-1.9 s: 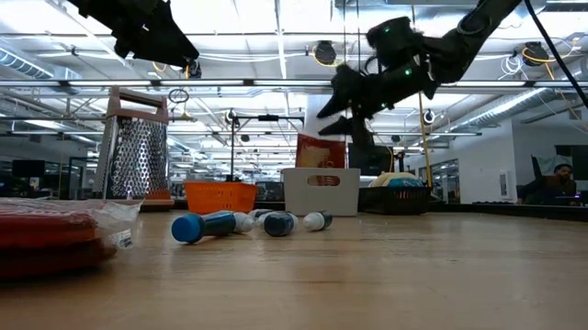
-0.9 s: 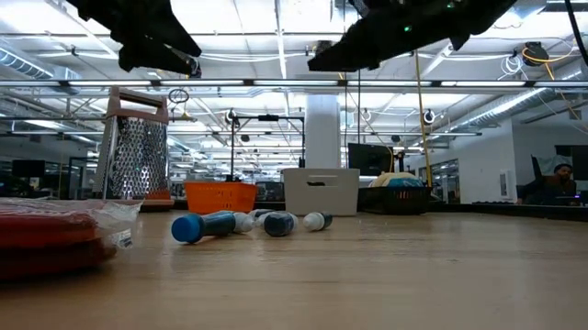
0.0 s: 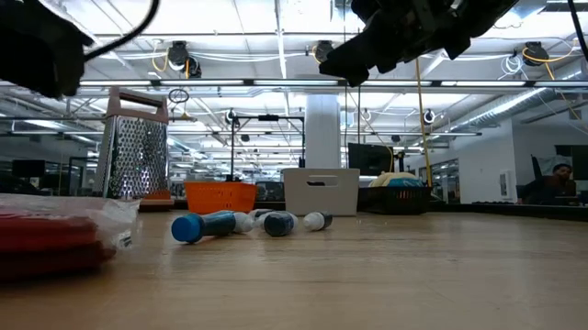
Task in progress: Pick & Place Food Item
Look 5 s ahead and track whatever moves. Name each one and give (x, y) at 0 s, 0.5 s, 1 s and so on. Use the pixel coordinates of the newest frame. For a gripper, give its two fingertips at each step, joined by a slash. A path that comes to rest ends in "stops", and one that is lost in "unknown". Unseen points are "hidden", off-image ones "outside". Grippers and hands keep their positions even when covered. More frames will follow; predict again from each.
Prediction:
red microwave popcorn packet: (51, 223) (53, 214) (50, 204) (50, 206) (51, 208) (51, 208) (48, 202) (42, 190) (80, 154) (170, 73) (192, 56)
red microwave popcorn packet: (50, 258) (50, 258) (48, 247) (50, 237) (51, 226) stops
robot's left gripper: outside outside outside outside outside outside outside outside (10, 156)/(9, 156) (136, 71)/(136, 71) (154, 57)/(154, 57)
robot's right gripper: (325, 70)/(317, 79) (326, 71)/(318, 80) (326, 71)/(318, 80) (326, 71)/(318, 80) (327, 73)/(319, 81) (332, 85)/(324, 93) (333, 87)/(324, 95) (333, 88)/(324, 95) (333, 87)/(324, 95) (316, 74)/(312, 84) (285, 63)/(284, 80)

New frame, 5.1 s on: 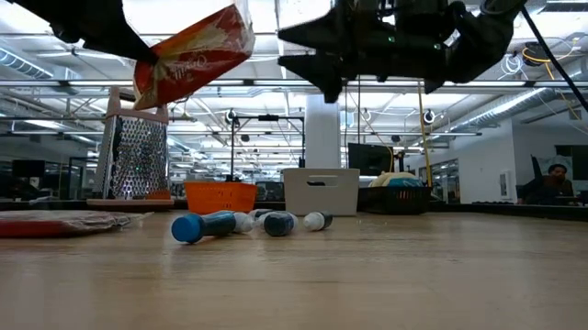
red microwave popcorn packet: (194, 57) (211, 66) (218, 69) (225, 72) (225, 81) (222, 91) (223, 91) (224, 92) (253, 85) (278, 78) (305, 110)
robot's left gripper: (157, 58)/(157, 58) (176, 63)/(176, 63) (191, 61)/(191, 61) (191, 64)/(191, 64) (187, 90)/(194, 89) (163, 45)/(169, 29) (150, 25)/outside (166, 48)/outside (139, 52)/(99, 4) (147, 63)/(117, 24) (147, 63)/(116, 23)
robot's right gripper: (277, 51)/(276, 72) (260, 40)/(263, 66) (260, 58)/(264, 79) (262, 70)/(262, 74) (263, 85)/(263, 86) (266, 85)/(266, 86) (266, 84)/(266, 85) (266, 86)/(266, 87) (291, 85)/(291, 85) (307, 68)/(307, 68) (322, 78)/(322, 78)

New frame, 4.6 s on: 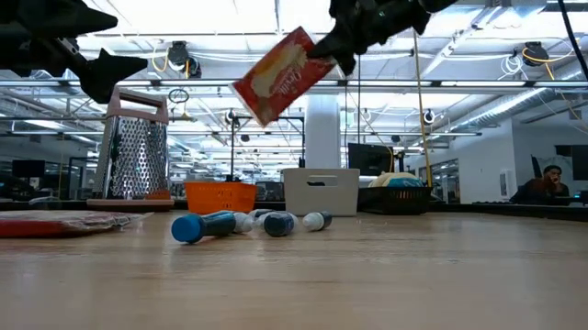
red microwave popcorn packet: (283, 76) (311, 118) (329, 147) (331, 153) (327, 160) hidden hidden hidden hidden hidden hidden
robot's left gripper: (147, 63)/(117, 23) (147, 63)/(116, 23) (147, 62)/(116, 23) (147, 62)/(116, 23) (147, 62)/(117, 23) (147, 62)/(117, 23) (147, 62)/(117, 23) (147, 62)/(117, 23) (148, 57)/(117, 15) (141, 86)/(124, 33) outside/(24, 160)
robot's right gripper: (309, 63)/(309, 64) (325, 90)/(325, 91) (346, 130)/(346, 130) (342, 140)/(342, 141) (339, 143)/(337, 142) (316, 127)/(314, 120) (295, 76)/(298, 60) (288, 98)/(286, 100) (306, 84)/(300, 92) (356, 56)/(349, 64) (361, 67)/(354, 74)

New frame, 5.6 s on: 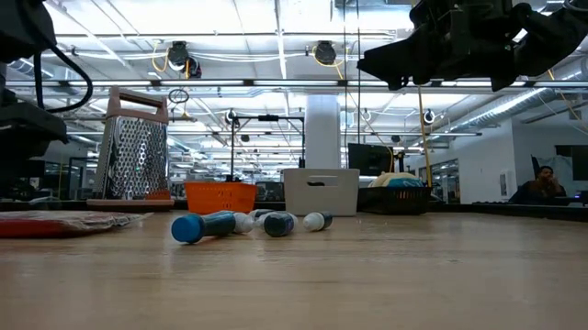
red microwave popcorn packet: (53, 224) (53, 224) (53, 223) (88, 186) (123, 149) (152, 124) (155, 144) (182, 145) (207, 109) (241, 7) (236, 1)
robot's left gripper: outside outside/(4, 221) outside/(5, 223) (31, 215)/(32, 215) (119, 108)/(119, 107) (160, 59)/(160, 59) (169, 86)/(169, 86) (191, 78)/(191, 78) (206, 50)/(206, 50) outside outside
robot's right gripper: (361, 67)/(354, 74) (361, 68)/(354, 75) (361, 68)/(354, 75) (361, 68)/(354, 75) (359, 67)/(353, 75) (332, 72)/(329, 81) (265, 65)/(258, 82) (225, 65)/(218, 85) (262, 109)/(259, 120) (263, 54)/(263, 68) (263, 31)/(263, 43)

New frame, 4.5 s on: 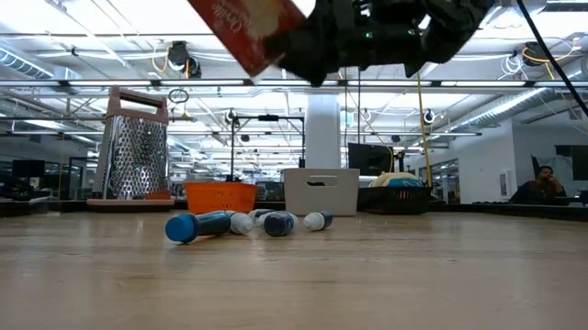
red microwave popcorn packet: (241, 7) (236, 1) (242, 1) (270, 28) (293, 67) (294, 78) (293, 70) (292, 69) (285, 57) (270, 24) (266, 11)
robot's left gripper: outside outside outside outside outside (281, 42)/(281, 11) (278, 41)/(280, 15) (268, 72)/(269, 47) (258, 63)/(259, 62) (254, 37)/(254, 36) (248, 25)/(248, 23)
robot's right gripper: (263, 54)/(263, 68) (263, 31)/(263, 43) (267, 32)/(267, 33) (304, 57)/(304, 58) (339, 87)/(338, 88) (339, 88)/(339, 89) (348, 100)/(347, 101) (340, 82)/(339, 83) (355, 106)/(350, 110) (375, 122)/(369, 125) (327, 54)/(328, 61)

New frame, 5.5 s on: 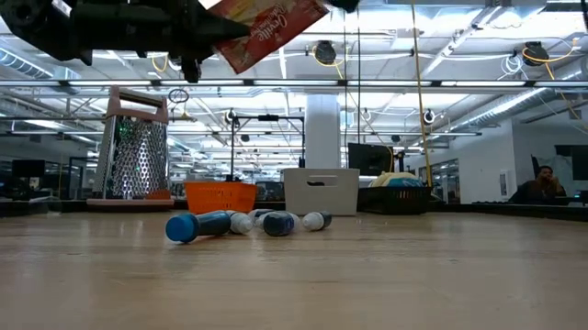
red microwave popcorn packet: (266, 17) (266, 20) (266, 23) (270, 38) (307, 94) (332, 135) (334, 150) (332, 164) (327, 177) (324, 184) hidden
robot's left gripper: (248, 33)/(248, 31) (248, 34)/(248, 32) (248, 37)/(248, 35) (248, 53)/(251, 39) (229, 41)/(234, 13) (231, 77)/(243, 57) (233, 87)/(247, 68) (233, 87)/(247, 68) (233, 88)/(246, 69) (232, 89)/(246, 69) (231, 93)/(245, 72)
robot's right gripper: outside/(305, 12) (293, 22)/(292, 30) (296, 12)/(295, 17) (301, 22)/(300, 23) (324, 68)/(324, 68) (345, 122)/(345, 122) (343, 120)/(343, 120) (337, 146)/(336, 145) (329, 141)/(327, 139) (313, 107)/(311, 94) (307, 111)/(309, 104)

